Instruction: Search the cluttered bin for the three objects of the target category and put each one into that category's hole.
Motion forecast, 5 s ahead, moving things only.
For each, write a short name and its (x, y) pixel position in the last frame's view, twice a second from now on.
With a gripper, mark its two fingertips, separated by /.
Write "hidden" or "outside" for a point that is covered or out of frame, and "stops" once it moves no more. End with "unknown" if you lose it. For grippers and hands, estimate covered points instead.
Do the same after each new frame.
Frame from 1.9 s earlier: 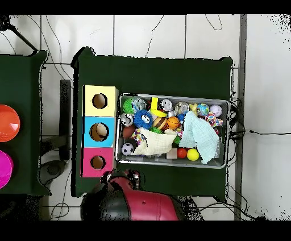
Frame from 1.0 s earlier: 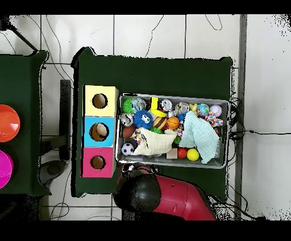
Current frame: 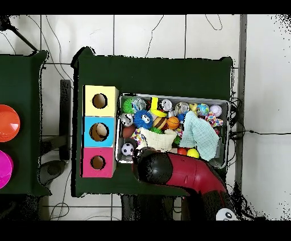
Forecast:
gripper: (144, 153)/(154, 153) (145, 150)/(155, 150) (146, 146)/(156, 146) (149, 142)/(159, 141) (148, 139)/(157, 138) (145, 137)/(154, 135) (148, 137)/(156, 135) (157, 138)/(166, 137) (158, 140)/(167, 139) (156, 143)/(164, 142) (154, 147)/(162, 146)

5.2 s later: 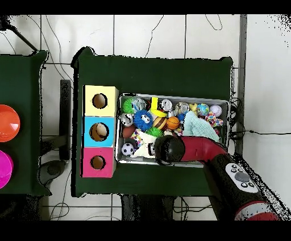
cream cloth: (154, 145) (154, 145) (158, 144) (160, 145) (159, 147) (156, 146) (149, 144) (141, 143) (138, 142) (140, 139) (140, 140)
gripper: (154, 148)/(160, 147) (158, 147)/(158, 147) (163, 144)/(163, 144) (168, 144)/(168, 144) (169, 151)/(169, 151) (166, 151)/(166, 151) (160, 148)/(160, 148) (151, 145)/(151, 145) (143, 143)/(147, 142) (139, 144)/(149, 142) (143, 145)/(154, 143)

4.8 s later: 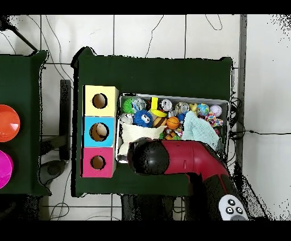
gripper: (141, 145)/(152, 143) (155, 144)/(165, 143) (159, 141)/(169, 140) (160, 136)/(169, 135) (162, 132)/(172, 131) (172, 132)/(182, 132) (182, 131)/(191, 131) (185, 129)/(194, 128) (187, 125)/(196, 123) (195, 121)/(204, 119) (200, 118)/(209, 116)

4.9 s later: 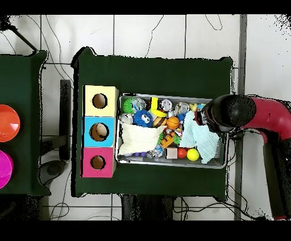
gripper: (200, 118)/(209, 116) (199, 118)/(208, 115) (198, 118)/(206, 116) (193, 121)/(201, 118) (191, 122)/(199, 119) (195, 121)/(196, 120) (197, 121)/(197, 121) (197, 122)/(205, 119) (195, 123)/(203, 121) (191, 125)/(195, 123) (192, 124)/(192, 124)

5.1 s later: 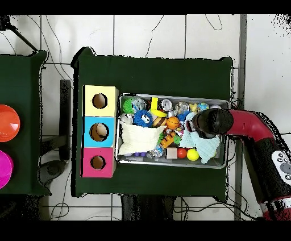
light blue cloth: (201, 137) (202, 135) (202, 133) (197, 131) (191, 130) (187, 129) (185, 126) (187, 126) (185, 126) (179, 128) (172, 132)
gripper: (192, 124)/(192, 124) (199, 122)/(199, 122) (207, 120)/(207, 120) (199, 122)/(199, 122) (190, 126)/(190, 126) (189, 124)/(189, 124) (191, 121)/(191, 121) (194, 123)/(194, 123) (194, 123)/(194, 123) (189, 126)/(189, 126) (181, 132)/(181, 132)

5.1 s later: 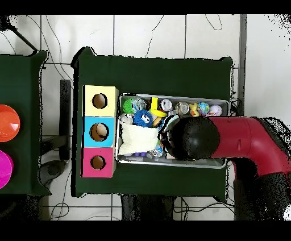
light blue cloth: (171, 132) (169, 134) (165, 137) (159, 137) (155, 137) (153, 136) (151, 137) (147, 140) (141, 144) hidden hidden
gripper: (180, 133)/(180, 133) (178, 134)/(178, 134) (174, 139)/(174, 139) (169, 138)/(169, 138) (165, 136)/(165, 136) (164, 137)/(164, 137) (161, 138)/(161, 138) (160, 140)/(160, 140) (154, 146)/(154, 146) (146, 148)/(157, 143) (148, 146)/(159, 141)

